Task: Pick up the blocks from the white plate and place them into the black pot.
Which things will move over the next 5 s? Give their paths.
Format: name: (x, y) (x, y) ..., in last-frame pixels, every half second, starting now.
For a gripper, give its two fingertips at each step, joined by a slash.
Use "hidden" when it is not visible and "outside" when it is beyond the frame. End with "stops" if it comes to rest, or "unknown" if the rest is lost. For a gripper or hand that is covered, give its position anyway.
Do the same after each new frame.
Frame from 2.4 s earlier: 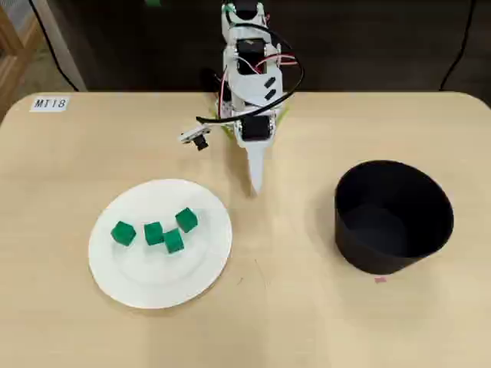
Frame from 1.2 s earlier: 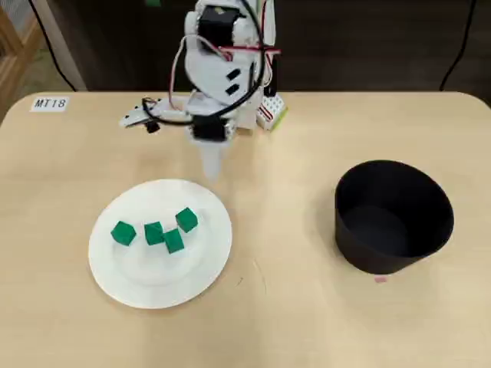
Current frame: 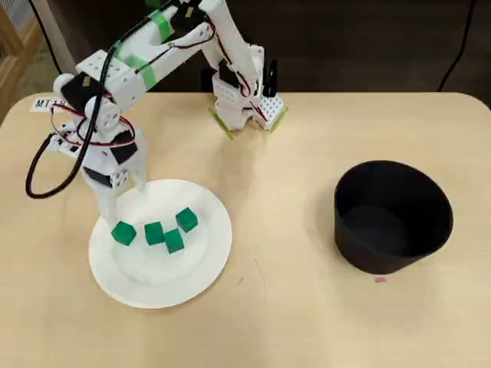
green cube: (124, 233) (124, 233) (124, 233) (124, 233) (122, 232) (131, 220) (231, 231) (331, 242) (396, 245) (405, 238) (405, 238)
gripper: (143, 185)/(119, 218) (137, 199)/(108, 237) (140, 209)/(113, 248) (137, 217)/(112, 251) (135, 227)/(127, 236) (138, 211)/(130, 221) (376, 186)/(386, 191) (396, 202)/(407, 208) (370, 206)/(374, 208) (199, 199)/(199, 199) (156, 184)/(156, 184)

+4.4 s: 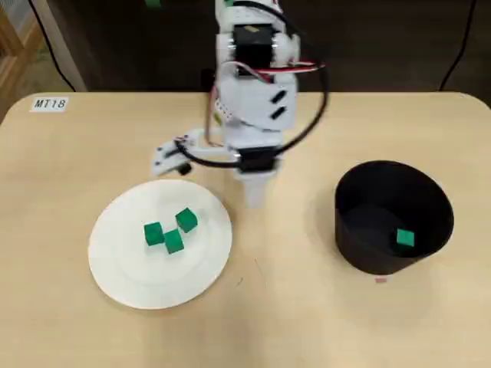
green cube: (154, 233) (154, 233) (154, 233) (154, 233) (154, 233) (154, 230) (152, 224) (241, 207) (397, 183) (394, 218) (389, 250)
gripper: (243, 209)/(243, 209) (155, 182)/(155, 182) (145, 194)/(145, 194) (157, 205)/(155, 235) (161, 206)/(157, 242) (160, 214)/(154, 239) (151, 221)/(146, 232) (263, 213)/(264, 221) (393, 182)/(406, 189) (391, 211)/(403, 218) (389, 213)/(409, 223)

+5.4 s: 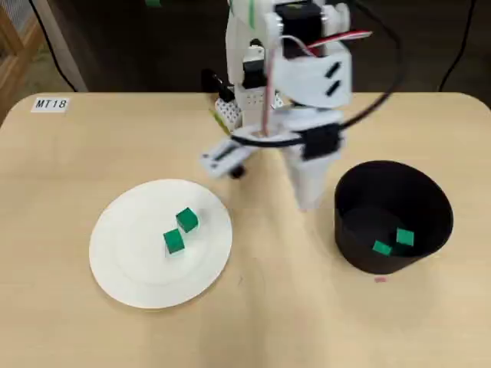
green cube: (186, 220) (186, 220) hidden (186, 220) (186, 220) (186, 220) (186, 221) (175, 233) (177, 244) (193, 248) (384, 192)
green cube: (173, 241) (173, 241) (173, 241) (173, 241) (173, 241) (173, 241) (182, 240) (189, 244) stops
gripper: (280, 212)/(280, 212) (197, 220)/(197, 220) (181, 241)/(181, 241) (184, 215)/(156, 234) (192, 198)/(157, 221) (193, 197)/(158, 221) (197, 205)/(171, 225) (188, 221)/(178, 228) (175, 233)/(164, 241) (205, 245)/(198, 256) (396, 177)/(410, 183)

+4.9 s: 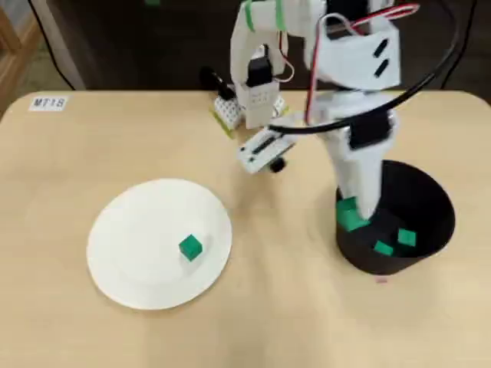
green cube: (352, 214) (393, 188) (370, 207) (360, 217) stops
gripper: (361, 202)/(371, 210) (394, 175)/(405, 180) (369, 205)/(392, 222) (318, 202)/(318, 202) (224, 211)/(224, 211) (220, 214)/(220, 214) (209, 230)/(209, 230) (198, 225)/(182, 234) (202, 227)/(170, 253) (203, 231)/(177, 261) (202, 238)/(194, 247)

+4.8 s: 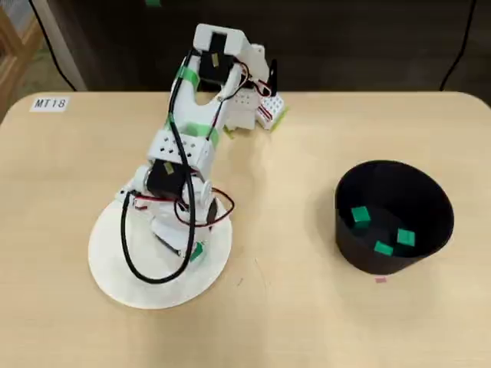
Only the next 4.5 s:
green cube: (193, 248) (183, 260) (322, 225) (375, 210) (400, 230) (402, 247) stops
gripper: (205, 234)/(186, 256) (190, 253)/(182, 263) (357, 210)/(366, 218) (397, 183)/(409, 188) (390, 211)/(428, 230) (316, 208)/(316, 208) (267, 201)/(267, 201) (249, 191)/(249, 191) stops

